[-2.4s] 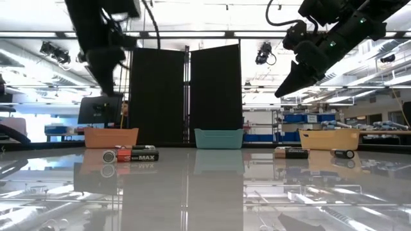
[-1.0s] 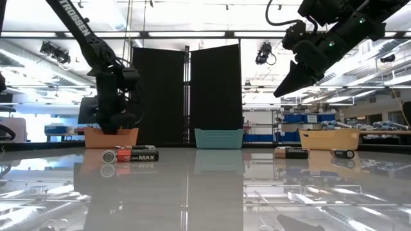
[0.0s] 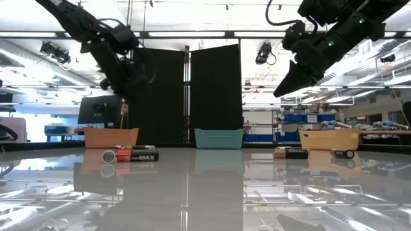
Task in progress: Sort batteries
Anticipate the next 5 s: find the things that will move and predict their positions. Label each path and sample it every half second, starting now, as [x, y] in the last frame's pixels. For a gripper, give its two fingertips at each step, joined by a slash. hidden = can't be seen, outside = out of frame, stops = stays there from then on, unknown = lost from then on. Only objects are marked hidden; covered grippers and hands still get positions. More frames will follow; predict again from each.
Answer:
robot's left gripper: [138, 105]/[138, 105] [155, 106]/[155, 106] [157, 104]/[157, 104] [158, 102]/[158, 102] [157, 103]/[158, 103] [157, 103]/[157, 103] [157, 103]/[157, 103] [158, 102]/[158, 102] stops
robot's right gripper: [275, 96]/[275, 97] [269, 115]/[269, 116] [396, 131]/[396, 130] outside outside outside outside outside [395, 138]/[395, 138] outside outside

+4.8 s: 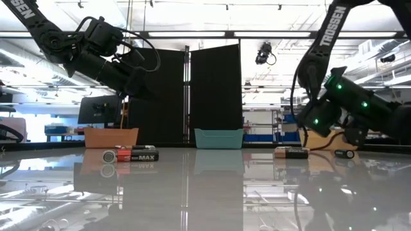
silver battery: hidden hidden [407, 152] [403, 152] [395, 152] [376, 146] [318, 124] [311, 119] hidden hidden hidden
robot's right gripper: outside outside [376, 131]/[376, 130] [399, 142]/[403, 139] [402, 159]/[410, 155] [384, 154]/[386, 153] [311, 117]/[313, 117] [310, 123]/[312, 123] [321, 144]/[323, 143] [317, 138]/[321, 136] [311, 111]/[311, 111]

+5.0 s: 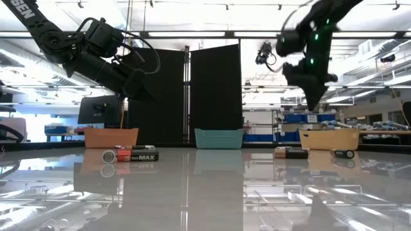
black and red battery: [296, 153] [296, 153] [296, 153] [296, 153] [301, 153] [302, 153] [302, 153] [313, 153] [288, 134] [262, 115] [239, 95]
robot's right gripper: [311, 111]/[311, 111] [287, 104]/[289, 105] [287, 139]/[298, 141] [291, 154]/[303, 154] [295, 154]/[297, 154] [294, 144]/[303, 144] [302, 148]/[314, 149] [304, 155]/[308, 155] [274, 124]/[277, 124] [244, 104]/[245, 104] [235, 97]/[237, 97]

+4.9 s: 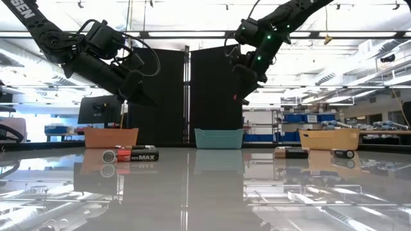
black and red battery: [241, 100] [230, 85] [220, 103] hidden hidden hidden hidden hidden hidden hidden hidden
robot's left gripper: [157, 106]/[157, 106] [158, 104]/[158, 104] [158, 104]/[158, 104] [158, 104]/[158, 104] [158, 104]/[158, 104] [158, 104]/[158, 104] [160, 103]/[160, 103] [161, 97]/[161, 97] [154, 98]/[154, 98] [144, 125]/[141, 124] [153, 142]/[137, 141]
robot's right gripper: [237, 100]/[238, 100] [224, 79]/[225, 79] [218, 112]/[218, 111] [220, 138]/[220, 137] [218, 139]/[219, 139] [219, 142]/[220, 142] [225, 119]/[225, 118] [232, 99]/[232, 99] [245, 86]/[245, 86] stops

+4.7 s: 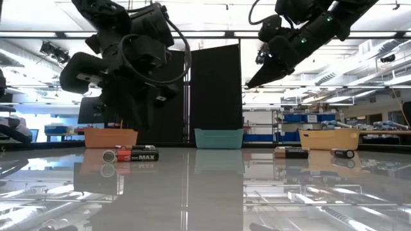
silver battery: hidden hidden [151, 155] [161, 155] [176, 147] [205, 78] [222, 22] [228, 6] [229, 6] [230, 9] [243, 30]
robot's left gripper: [148, 128]/[138, 127] [153, 146]/[137, 145] [153, 157]/[140, 156] [152, 157]/[148, 157] [169, 147]/[165, 147] [211, 79]/[209, 77] [221, 25]/[220, 22] [225, 12]/[224, 9] [229, 16]/[229, 13] [230, 20]/[229, 16] [233, 55]/[233, 49]
robot's right gripper: [249, 87]/[249, 87] [248, 86]/[248, 86] [248, 85]/[248, 86] [248, 86]/[248, 86] [251, 89]/[251, 89] [248, 81]/[248, 82] [240, 20]/[241, 25] outside/[234, 5] outside/[227, 4] [226, 0]/[227, 4] [233, 19]/[235, 22]

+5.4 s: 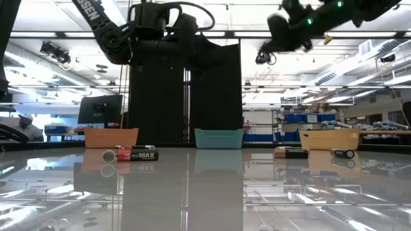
silver battery: [260, 56] [306, 109] [323, 132] hidden hidden hidden hidden hidden hidden hidden hidden
robot's left gripper: [232, 58]/[232, 53] [226, 69]/[227, 64] [226, 67]/[227, 63] [226, 67]/[226, 63] [225, 68]/[226, 64] [222, 66]/[221, 62] [201, 69]/[201, 69] [186, 83]/[186, 83] [185, 85]/[185, 85] [184, 89]/[184, 88] [186, 82]/[186, 81]
robot's right gripper: [262, 53]/[264, 54] [307, 114]/[309, 113] [319, 138]/[322, 137] [317, 143]/[319, 141] [314, 143]/[317, 141] [307, 129]/[307, 128] [281, 111]/[281, 111] [285, 106]/[285, 107] [299, 143]/[299, 144] [300, 156]/[299, 155] [295, 155]/[294, 154]

